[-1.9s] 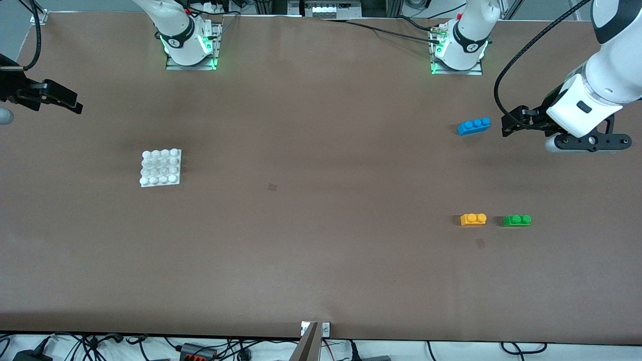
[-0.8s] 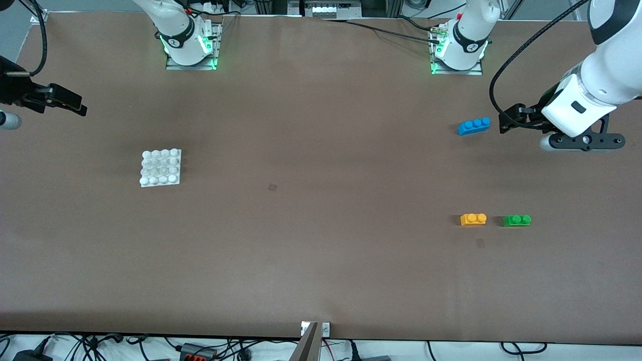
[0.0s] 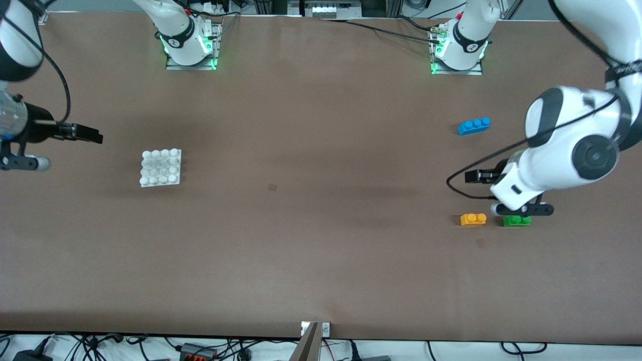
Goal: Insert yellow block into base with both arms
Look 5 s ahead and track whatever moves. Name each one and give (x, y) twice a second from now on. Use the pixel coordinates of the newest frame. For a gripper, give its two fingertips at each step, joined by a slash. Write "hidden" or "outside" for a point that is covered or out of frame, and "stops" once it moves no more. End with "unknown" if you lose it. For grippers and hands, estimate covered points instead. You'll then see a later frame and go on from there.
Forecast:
white studded base: (160, 167) (160, 167) (160, 167) (160, 167) (160, 167) (163, 167) (177, 169) (206, 172) (239, 170) (266, 169) (294, 169)
robot's left gripper: (468, 181)/(500, 181) (460, 207)/(489, 207) (459, 217)/(488, 218) (458, 217)/(487, 219) (462, 218)/(491, 220) (461, 217)/(489, 220) (462, 218)/(489, 221) (460, 218)/(487, 220) stops
robot's right gripper: (66, 137)/(101, 140) (97, 149)/(127, 152) (132, 164)/(157, 165) (137, 164)/(159, 164) (141, 165)/(158, 165) (142, 165)/(158, 165) (156, 168)/(172, 167) (189, 171)/(204, 169) (222, 168)/(237, 167) (246, 166)/(261, 166) (275, 165)/(290, 166)

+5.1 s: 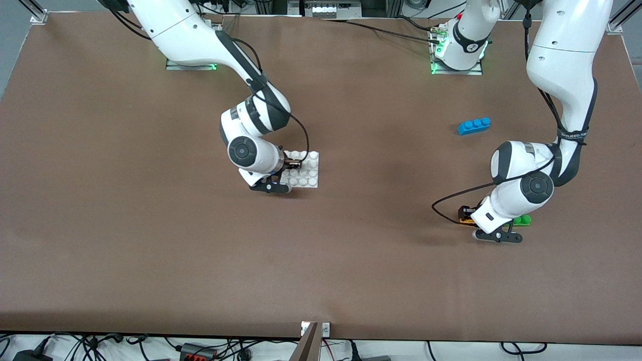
white studded base: (300, 169) (316, 170) (327, 169) stops
yellow block: (473, 220) (473, 219) (472, 219) (468, 213) (455, 202) (423, 188) (384, 175) hidden hidden (338, 156) (334, 154)
robot's left gripper: (462, 219)/(482, 221) (462, 219)/(482, 221) (462, 219)/(481, 221) (461, 213)/(481, 216) (453, 204)/(473, 207) (413, 183)/(433, 188) (370, 173)/(389, 177) (343, 165)/(363, 167) (332, 163)/(351, 164) (327, 159)/(345, 161) (322, 156)/(341, 158)
robot's right gripper: (280, 165)/(296, 166) (303, 164)/(318, 166) (311, 163)/(327, 165) (311, 166)/(329, 167) (272, 163)/(298, 163) (165, 153)/(199, 151) (58, 138)/(97, 131) (38, 113)/(80, 109) (35, 110)/(71, 113) (28, 107)/(66, 110) (32, 100)/(73, 102)

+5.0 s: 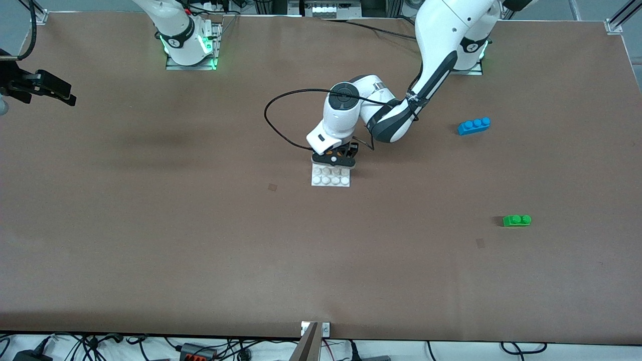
robot's left gripper: (322, 156)/(341, 158) (321, 159)/(340, 161) (323, 160)/(341, 162) (322, 164)/(349, 166) (343, 176)/(371, 178) (383, 180)/(414, 187) (424, 163)/(458, 171) (464, 127)/(501, 134) (475, 118)/(512, 127) (483, 122)/(521, 129) (500, 125)/(538, 132)
robot's right gripper: (32, 100)/(72, 102) (29, 100)/(68, 103) (32, 101)/(71, 103) (33, 101)/(72, 103) (33, 101)/(72, 103) (33, 117)/(72, 120) stops

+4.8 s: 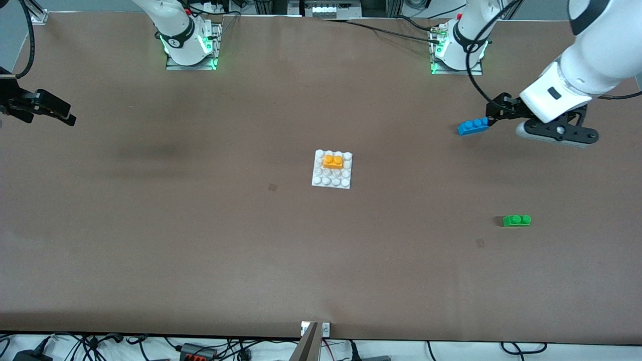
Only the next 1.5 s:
robot's left gripper: (489, 123)/(528, 130) (509, 128)/(547, 136) (506, 129)/(543, 134) (504, 130)/(542, 132)

